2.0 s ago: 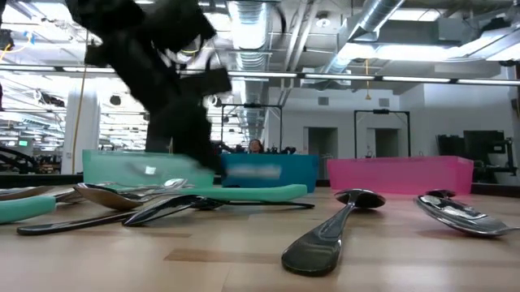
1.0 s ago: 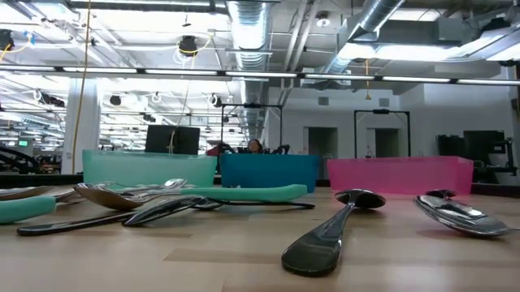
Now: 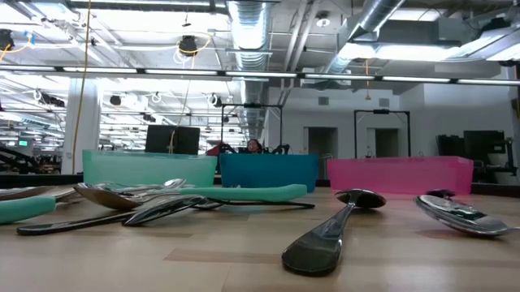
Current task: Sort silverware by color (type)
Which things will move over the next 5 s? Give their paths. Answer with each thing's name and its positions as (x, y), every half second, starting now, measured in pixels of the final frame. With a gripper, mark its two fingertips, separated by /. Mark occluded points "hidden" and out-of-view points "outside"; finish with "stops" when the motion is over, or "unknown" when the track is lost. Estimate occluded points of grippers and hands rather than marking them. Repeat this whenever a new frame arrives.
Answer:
silver spoon: hidden hidden (184, 1) (191, 1) (222, 14) (294, 65) (368, 124) (387, 142) hidden hidden hidden
robot's left gripper: outside outside outside outside outside (209, 15)/(213, 7) (204, 22)/(208, 15) (204, 22)/(208, 16) (203, 27)/(207, 21) (200, 36)/(204, 31) (194, 48)/(193, 41)
robot's right gripper: outside outside outside outside outside (294, 41)/(298, 41) (353, 104)/(356, 103) (374, 126)/(377, 125) (374, 153)/(376, 151) (371, 171)/(374, 167) (361, 147)/(365, 144)

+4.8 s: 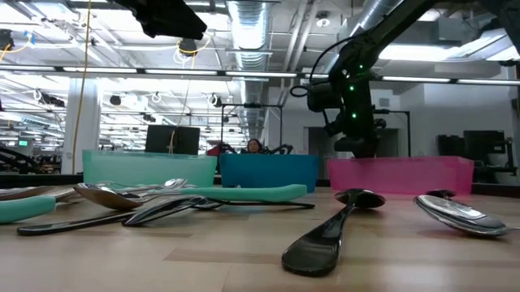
silver utensil with a flat handle: (16, 194) (16, 194) (16, 194) (16, 194) (16, 194) (16, 194) (28, 184) (62, 155) (120, 113) (178, 71) (175, 39)
robot's left gripper: (200, 37)/(203, 31) (165, 63)/(154, 47) (64, 86)/(37, 63) outside outside outside outside (36, 164)/(36, 164) (115, 129)/(115, 128) (190, 62)/(190, 62) outside
robot's right gripper: (368, 170)/(371, 166) (356, 99)/(361, 98) (352, 75)/(357, 76) (345, 74)/(349, 76) (341, 89)/(345, 90) (342, 90)/(346, 91) (341, 90)/(345, 91) (333, 85)/(337, 87) (309, 64)/(314, 68) (277, 23)/(282, 30) (241, 13)/(246, 20)

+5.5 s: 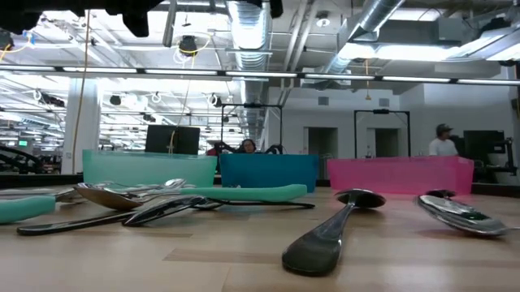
silver utensil with a flat handle: (173, 8) (185, 8) (197, 7) (210, 7) (213, 11) (223, 28) (277, 87) (345, 121) hidden (388, 165) hidden
robot's left gripper: outside outside outside outside outside (214, 23)/(216, 12) (199, 60)/(203, 53) (196, 68)/(200, 60) stops
robot's right gripper: outside outside outside outside outside outside (263, 83)/(264, 83) (332, 117)/(333, 116) (380, 152)/(381, 151) (383, 174)/(384, 173) (388, 183)/(389, 183)

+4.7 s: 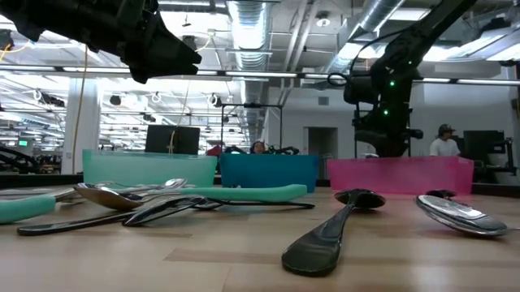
silver fork: (151, 189) (151, 189) (151, 189) (151, 189) (151, 189) (151, 189) (156, 190) (163, 191) (165, 154) (165, 93) (164, 31)
robot's left gripper: (197, 70)/(200, 61) (197, 70)/(200, 61) (197, 70)/(200, 61) (186, 96)/(187, 90) (151, 133)/(153, 128) (143, 161)/(146, 161) (145, 191)/(152, 198) (150, 198)/(150, 198) (182, 172)/(182, 172) (196, 68)/(196, 68) (184, 14)/(184, 14)
robot's right gripper: (386, 175)/(387, 174) (388, 185)/(390, 185) (387, 185)/(390, 185) (382, 181)/(390, 179) (369, 153)/(378, 153) (365, 145)/(374, 146) (363, 145)/(372, 145) (363, 145)/(372, 145) (341, 136)/(350, 138) (298, 86)/(305, 91) (260, 37)/(265, 46)

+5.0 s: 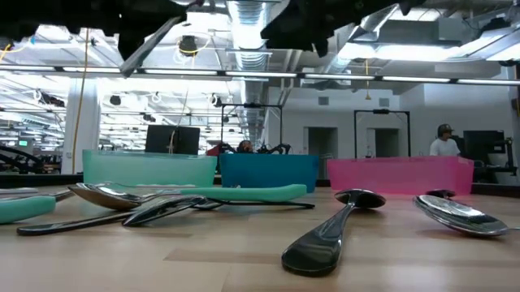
silver fork: (164, 31) (169, 49) (175, 68) (179, 82) (183, 79) (195, 79) (208, 82) (208, 87) (219, 100) (261, 97) (302, 94)
robot's left gripper: (184, 14)/(184, 14) (181, 66)/(181, 65) (191, 77)/(191, 77) (195, 73)/(195, 72) (192, 73)/(193, 73) (217, 81)/(217, 82) (225, 72)/(226, 73) (227, 72)/(228, 72) (228, 71)/(232, 72) (210, 75)/(217, 78) (189, 82)/(194, 85)
robot's right gripper: (260, 37)/(265, 46) (258, 31)/(264, 41) (249, 46)/(259, 56) (242, 44)/(253, 55) (239, 32)/(255, 51) (239, 35)/(255, 53) (242, 50)/(259, 65) (250, 60)/(251, 61) (252, 66)/(253, 67) (259, 78)/(260, 78) (304, 79)/(305, 79)

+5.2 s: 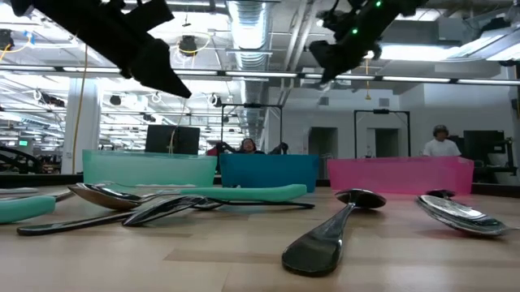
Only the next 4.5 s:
silver fork: (318, 93) (349, 116) (377, 137) (387, 149) (381, 151) (374, 153) (370, 155) (369, 156) (368, 157) hidden
robot's left gripper: (183, 91)/(188, 94) (180, 101)/(183, 103) (177, 104)/(180, 106) (177, 104)/(180, 106) (175, 105)/(179, 108) (171, 109)/(175, 111) stops
robot's right gripper: (325, 79)/(326, 78) (350, 89)/(350, 88) (360, 117)/(361, 116) (369, 136)/(369, 136) (358, 143)/(358, 142) (349, 143)/(349, 142) (348, 143)/(348, 142) (347, 143)/(348, 142) (341, 142)/(342, 141) (353, 155)/(354, 154)

